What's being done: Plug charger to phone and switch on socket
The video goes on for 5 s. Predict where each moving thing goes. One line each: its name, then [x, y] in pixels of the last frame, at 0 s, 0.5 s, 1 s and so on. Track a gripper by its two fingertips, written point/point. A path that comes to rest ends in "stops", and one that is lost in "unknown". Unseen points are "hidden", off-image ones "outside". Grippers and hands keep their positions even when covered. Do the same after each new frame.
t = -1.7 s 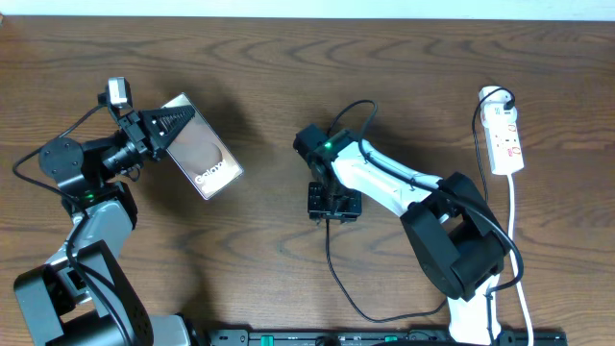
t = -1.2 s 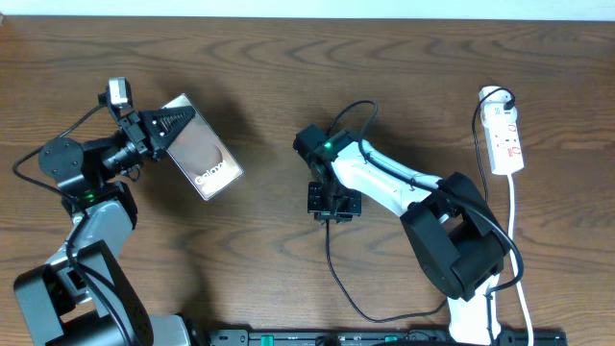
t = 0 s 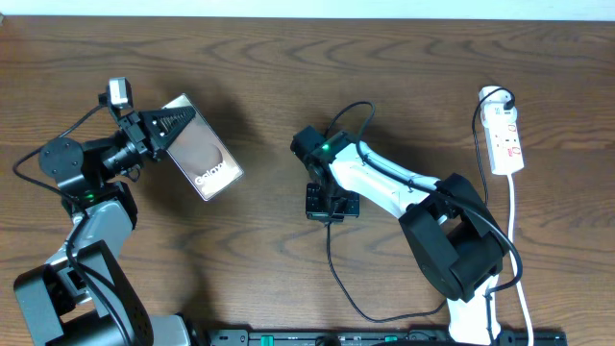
Galaxy phone: [201, 147] [201, 149] [202, 153] [204, 157] [204, 158] [209, 157] [215, 155] [222, 154] stops
black charger cable: [446, 301] [440, 288] [432, 278] [422, 273] [418, 269] stops
robot's left gripper: [192, 112]/[192, 112] [192, 113]/[192, 112] [196, 118]/[195, 118] [198, 122]/[197, 121] [198, 122]/[198, 122] [211, 119]/[211, 119] [216, 119]/[216, 119] [220, 118]/[220, 118] stops
robot's right gripper: [328, 222]/[328, 222] [316, 209]/[316, 209] [281, 198]/[281, 198] [258, 216]/[258, 216] [252, 217]/[252, 217] stops

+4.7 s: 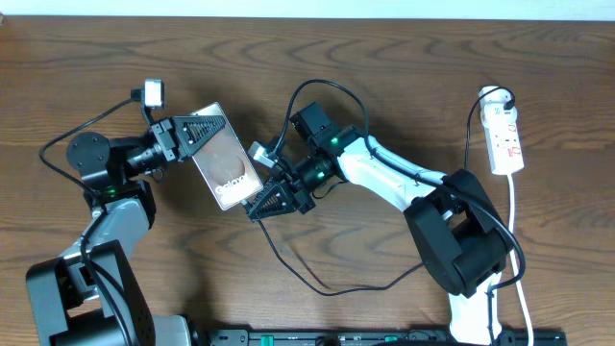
Galaxy phone: [224, 156] [224, 156] [224, 157] [224, 155] [223, 153] [222, 151] [217, 146] [213, 143] [213, 144] [221, 157] [225, 163]
black charger cable: [417, 267] [417, 267] [417, 267] [417, 266] [416, 265] [416, 264] [413, 260] [412, 259] [412, 258] [408, 260] [407, 260]
robot's left gripper: [222, 121]/[222, 121] [222, 121]/[222, 121] [222, 122]/[222, 122] [222, 122]/[222, 122] [222, 121]/[222, 121] [218, 116]/[218, 116] [214, 113]/[214, 113] [210, 110]/[210, 110] [211, 111]/[211, 111] [223, 125]/[223, 125] [225, 129]/[225, 129]
robot's right gripper: [251, 215]/[251, 215] [251, 215]/[251, 215] [251, 215]/[251, 215] [251, 215]/[251, 215] [251, 213]/[251, 213] [249, 205]/[249, 205] [246, 200]/[246, 200] [242, 195]/[242, 195] [241, 193]/[241, 192] [239, 191]/[238, 182] [241, 189]/[241, 175]

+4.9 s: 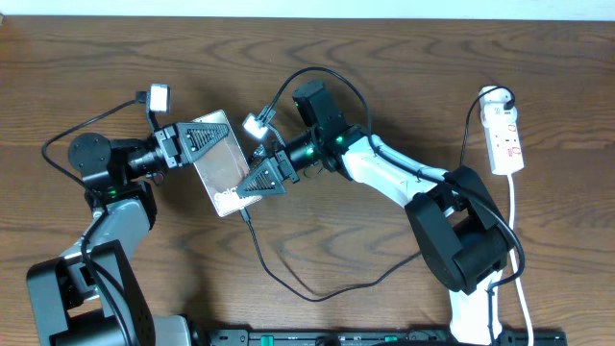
Galaxy phone: [225, 163] [225, 163] [216, 176] [206, 189] [200, 207] [199, 213] [204, 208] stops
black charger cable: [406, 260] [407, 260] [408, 265] [408, 269] [408, 274] stops
robot's left gripper: [225, 129]/[225, 129] [224, 129]/[224, 130] [199, 147]/[199, 147] [187, 157]/[187, 156] [181, 198]/[181, 197] [178, 203]/[179, 198] [176, 206]/[179, 190] [176, 214]/[183, 181] [174, 214]/[189, 186] [184, 182]/[210, 162] [196, 159]/[233, 143]
robot's right gripper: [240, 191]/[239, 177] [260, 172]/[257, 160] [267, 163]/[265, 154] [267, 163]/[265, 154] [267, 163]/[265, 154] [266, 164]/[264, 155] [266, 164]/[264, 155] [266, 164]/[264, 155] [268, 166]/[289, 168] [332, 129]/[377, 128] [491, 70]/[537, 92]

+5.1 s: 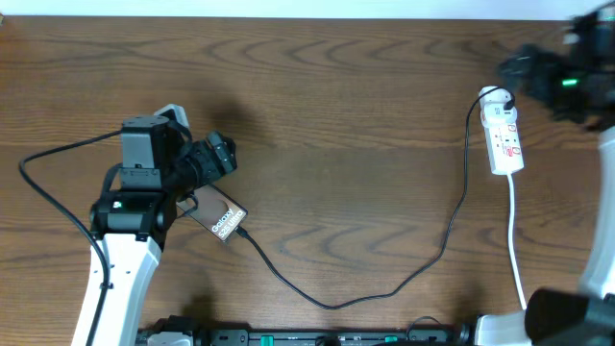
robot's left gripper: [199, 159]/[235, 143] [204, 160]/[242, 145] [204, 164]/[242, 149] [204, 165]/[242, 150] [207, 171]/[244, 155] stops
robot's right gripper: [512, 66]/[557, 90] [540, 100]/[571, 127] [509, 118]/[538, 137] [487, 112]/[518, 123] [487, 110]/[518, 120] [482, 110]/[514, 121] [483, 113]/[512, 125] [482, 114]/[508, 127] [481, 117]/[510, 134] [531, 99]/[575, 125] [557, 87]/[607, 118]

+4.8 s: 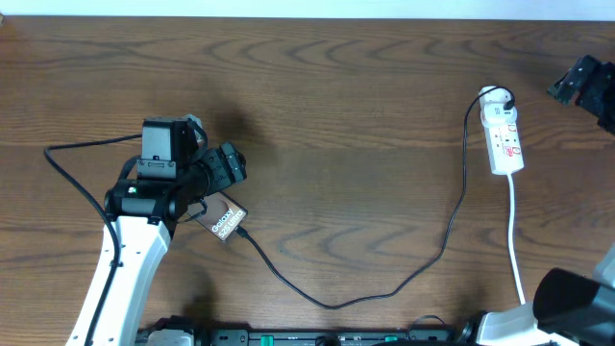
robot's left gripper: [207, 175]/[244, 159] [207, 175]/[244, 159] [193, 157]/[231, 143] [169, 174]/[214, 175] [163, 199]/[204, 194] stops
robot's right gripper: [556, 87]/[606, 118] [557, 87]/[607, 118] [557, 87]/[607, 118] [558, 88]/[608, 119] [558, 88]/[608, 119] [558, 88]/[608, 119] [558, 88]/[608, 119] [562, 77]/[612, 108] [488, 76]/[548, 85] [459, 176]/[510, 184] [453, 193]/[501, 199]

